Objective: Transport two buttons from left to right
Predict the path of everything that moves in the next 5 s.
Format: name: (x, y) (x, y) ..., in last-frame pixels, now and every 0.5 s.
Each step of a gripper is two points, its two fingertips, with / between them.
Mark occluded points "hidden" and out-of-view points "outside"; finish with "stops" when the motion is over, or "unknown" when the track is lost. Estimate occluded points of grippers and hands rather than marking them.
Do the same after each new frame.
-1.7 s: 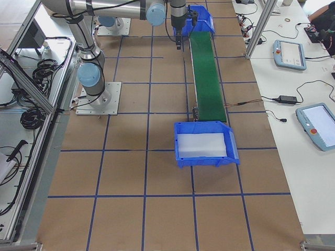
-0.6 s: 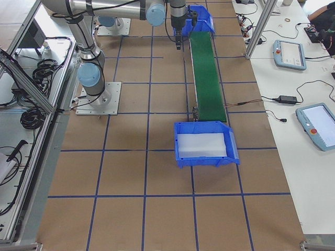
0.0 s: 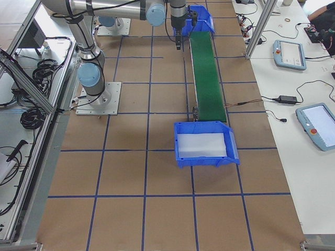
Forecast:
robot's left gripper: outside outside outside (189, 3)/(178, 4) (190, 8)/(179, 7) (188, 10)/(177, 9) (187, 11)/(176, 10) (187, 13)/(177, 11) (186, 16)/(177, 15) (185, 15)/(181, 14) (187, 10)/(183, 10)

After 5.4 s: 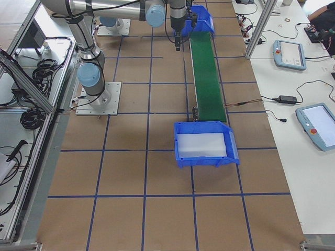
robot's left gripper: (190, 6)/(186, 7) (194, 15)/(190, 15) (199, 23)/(195, 23) (203, 30)/(199, 31) (203, 32)/(199, 33) (202, 34)/(197, 34) (201, 34)/(196, 34) (202, 33)/(196, 33) (207, 21)/(196, 24) (209, 4)/(200, 10) (205, 6)/(197, 12)

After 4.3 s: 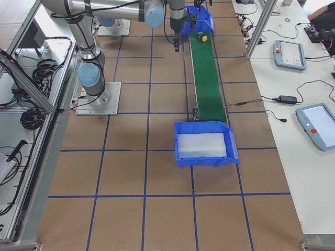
yellow push button: (203, 37) (203, 38) (203, 39) (203, 41) (203, 42) (204, 43) (204, 45) (204, 46) (204, 47) stops
red push button: hidden hidden hidden hidden hidden hidden hidden hidden (200, 11) (200, 20) (201, 27)
robot's left gripper: (210, 8)/(199, 13) (207, 4)/(199, 10) (200, 13)/(193, 18) (198, 17)/(191, 21) (197, 20)/(190, 24) (197, 23)/(192, 26) (198, 21)/(195, 23) (198, 14)/(196, 17) (201, 14)/(198, 16) (200, 22)/(196, 24) (201, 32)/(196, 33)

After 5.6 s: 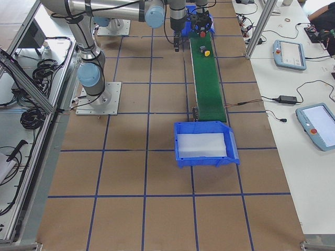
yellow push button: (205, 51) (205, 53) (205, 54) (205, 55) (206, 57) (206, 58) (206, 60) (207, 61) (207, 63) (208, 65) (208, 66)
red push button: (202, 33) (202, 36) (202, 39) (202, 41) (203, 42) (203, 44) (203, 44) hidden hidden hidden hidden
robot's left gripper: (203, 36)/(198, 37) (202, 37)/(195, 38) (202, 17)/(190, 20) outside outside outside stops
robot's right gripper: (179, 42)/(177, 52) (179, 42)/(177, 52) (179, 42)/(177, 52) (179, 42)/(177, 52) (179, 42)/(178, 52) (184, 47)/(189, 57) (192, 55)/(200, 64) (201, 58)/(209, 67) (205, 58)/(213, 67) (207, 58)/(216, 67) (205, 61)/(211, 71)

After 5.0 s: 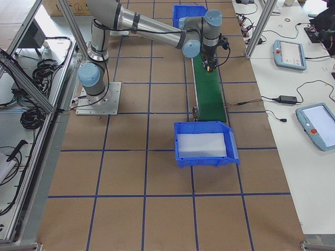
yellow push button: (208, 66) (208, 68) (208, 69) (208, 71) (209, 73) (209, 74) (209, 76) (209, 77) (209, 79) (210, 81) (211, 86)
robot's right gripper: (205, 62)/(211, 71) (204, 66)/(207, 76) (205, 63)/(207, 73) (206, 64)/(208, 74) (207, 65)/(210, 75) (207, 66)/(212, 76) (207, 68)/(214, 77) (206, 70)/(214, 79) (205, 73)/(212, 82) (204, 76)/(212, 84) (206, 79)/(213, 86)

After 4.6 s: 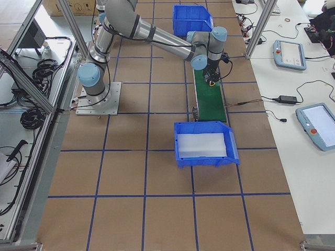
yellow push button: (210, 81) (211, 87) (213, 94) (213, 105) (214, 120) (211, 128) (208, 135) (206, 140) (204, 144) (205, 142) (207, 141)
robot's right gripper: (204, 76)/(212, 85) (207, 78)/(213, 85) (208, 82)/(215, 90) (205, 102)/(212, 112) (207, 117)/(216, 127) (205, 129)/(214, 140) (201, 133)/(211, 143) (196, 139)/(207, 148) (196, 142)/(208, 149) (200, 142)/(213, 146) (201, 142)/(215, 145)

